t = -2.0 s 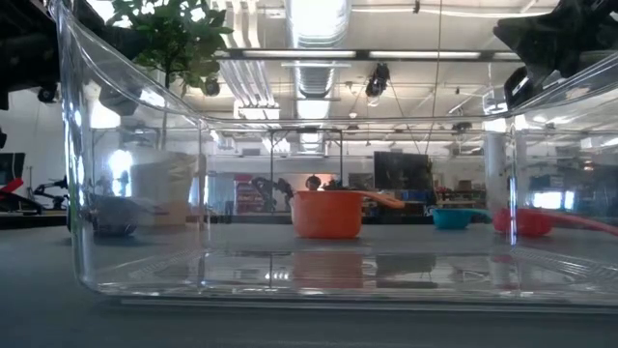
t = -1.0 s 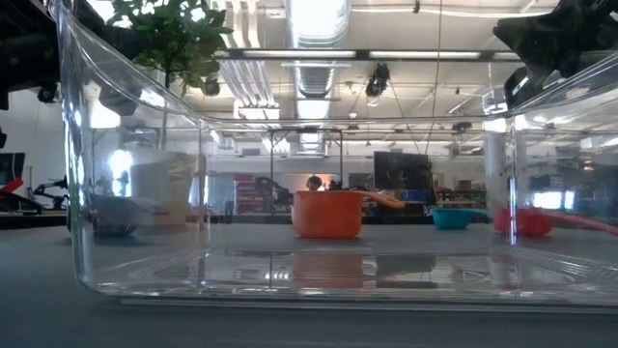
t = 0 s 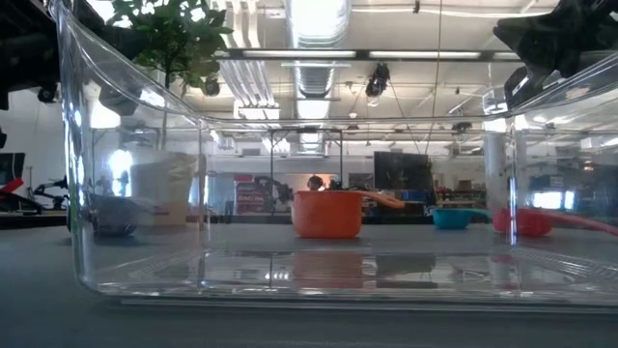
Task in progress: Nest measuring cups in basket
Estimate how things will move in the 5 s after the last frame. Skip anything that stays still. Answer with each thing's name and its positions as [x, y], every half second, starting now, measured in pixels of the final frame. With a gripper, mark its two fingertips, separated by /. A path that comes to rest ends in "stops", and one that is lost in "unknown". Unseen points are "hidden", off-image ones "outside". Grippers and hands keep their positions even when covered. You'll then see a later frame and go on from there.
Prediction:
robot's left gripper: [148, 38]/[148, 38] [148, 38]/[148, 38] [148, 38]/[148, 38] [148, 38]/[148, 38] [148, 38]/[148, 38] [148, 38]/[148, 38] [147, 28]/[147, 28] outside outside outside [127, 40]/[127, 40]

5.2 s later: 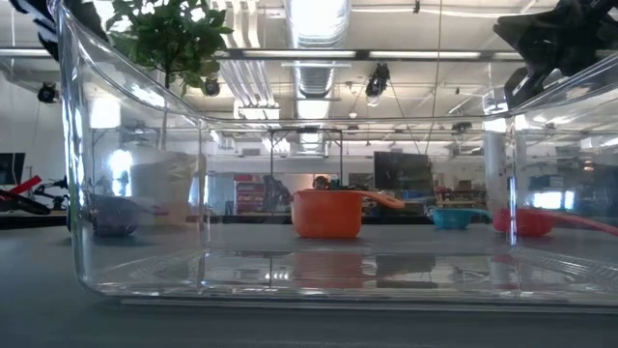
green measuring cup: hidden hidden hidden hidden hidden hidden hidden [117, 67] [225, 83] [261, 103] [270, 110]
robot's left gripper: [102, 57]/[102, 57] [98, 119]/[91, 111] [85, 152]/[72, 143] outside outside outside outside [141, 99]/[141, 99] [239, 106]/[239, 106] [272, 120]/[272, 120] [272, 125]/[272, 125]
robot's right gripper: [493, 59]/[491, 61] [487, 65]/[486, 67] [488, 67]/[487, 69] [488, 74]/[487, 76] [489, 73]/[488, 75] [493, 70]/[492, 72] [493, 70]/[492, 72] [482, 69]/[481, 71] [439, 70]/[438, 71] [363, 88]/[363, 88] [360, 86]/[358, 86]

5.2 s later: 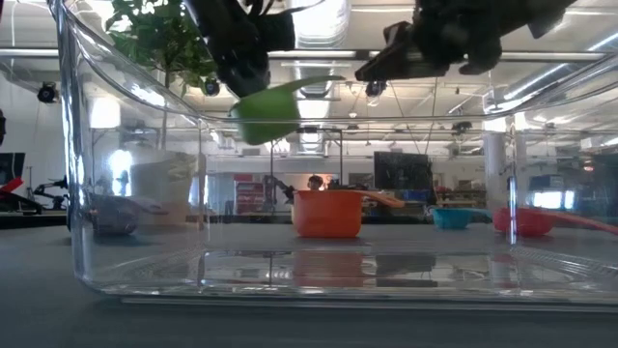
green measuring cup: [271, 112] [272, 118] [274, 124] [273, 130] [278, 131] [284, 128] [311, 114] [338, 99] [352, 92] [360, 90] [366, 93]
robot's left gripper: [275, 126]/[275, 126] [287, 121]/[287, 121] [282, 124]/[282, 124] [272, 140]/[272, 140] [275, 137]/[275, 137] [274, 138]/[275, 137] [256, 132]/[260, 129] [280, 110]/[285, 107] [304, 109]/[314, 106] [314, 106]/[324, 96] [339, 125]/[356, 115]
robot's right gripper: [363, 90]/[358, 88] [336, 94]/[335, 94] [306, 119]/[309, 114] [302, 113]/[305, 112] [311, 123]/[312, 120] [318, 130]/[319, 128] [347, 134]/[347, 134] [375, 74]/[375, 74] [390, 46]/[390, 46] [385, 45]/[385, 45] [385, 44]/[385, 44]

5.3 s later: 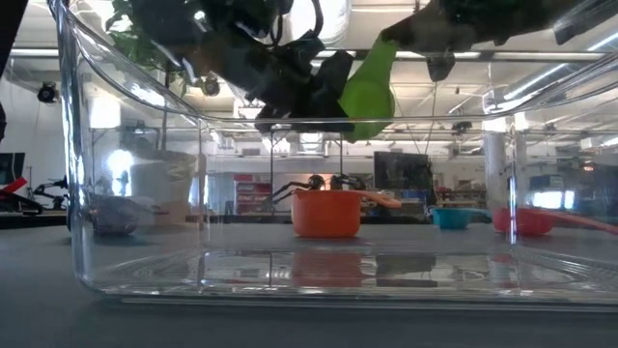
green measuring cup: [369, 96] [344, 88] [325, 95] [334, 159] [335, 174] [335, 190] [334, 204] stops
purple measuring cup: [117, 216] [117, 216] [117, 216] [117, 216] [117, 216] [117, 216] [117, 216] [117, 216] [117, 216] [117, 216] [114, 180]
robot's left gripper: [350, 129]/[352, 128] [321, 128]/[321, 128] [305, 118]/[305, 118] [314, 167]/[314, 167] [313, 187]/[313, 187] [310, 182]/[312, 183] [309, 57]/[311, 50] [200, 102]/[198, 95] [107, 168]/[98, 168] [92, 204]/[77, 211] [98, 198]/[97, 199]
robot's right gripper: [385, 47]/[385, 47] [402, 74]/[402, 78] [412, 61]/[411, 68] [419, 68]/[418, 75] [429, 71]/[425, 77] [431, 75]/[427, 81] [434, 85]/[430, 91] [430, 82]/[427, 88] stops

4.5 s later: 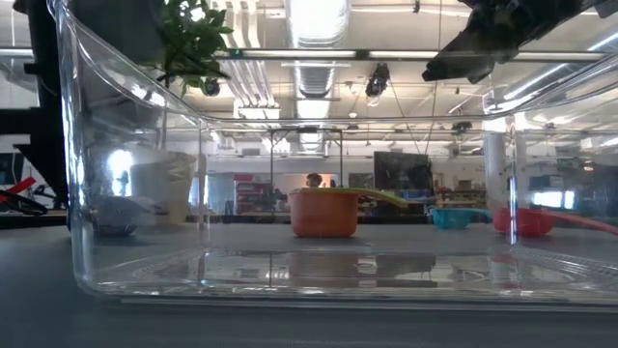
purple measuring cup: [117, 216] [114, 180] [214, 146] [315, 112] [321, 134] [328, 155] [334, 177] [334, 190] [333, 200] stops
robot's left gripper: [92, 204]/[77, 211] [98, 198]/[97, 199] [240, 81]/[240, 81] [300, 119]/[300, 119] [312, 167]/[312, 168] [312, 195]/[311, 196] [319, 190]/[311, 192] [320, 166]/[313, 166] [318, 130]/[313, 127] [303, 68]/[302, 58] [305, 76]/[304, 67]
robot's right gripper: [430, 81]/[426, 88] [430, 81]/[426, 88] [435, 44]/[430, 54] [453, 22]/[448, 33] [453, 3]/[445, 16] [451, 2]/[444, 11] [438, 10]/[435, 14] [426, 27]/[424, 30] [426, 35]/[425, 38] [419, 111]/[423, 112] [419, 155]/[424, 153]

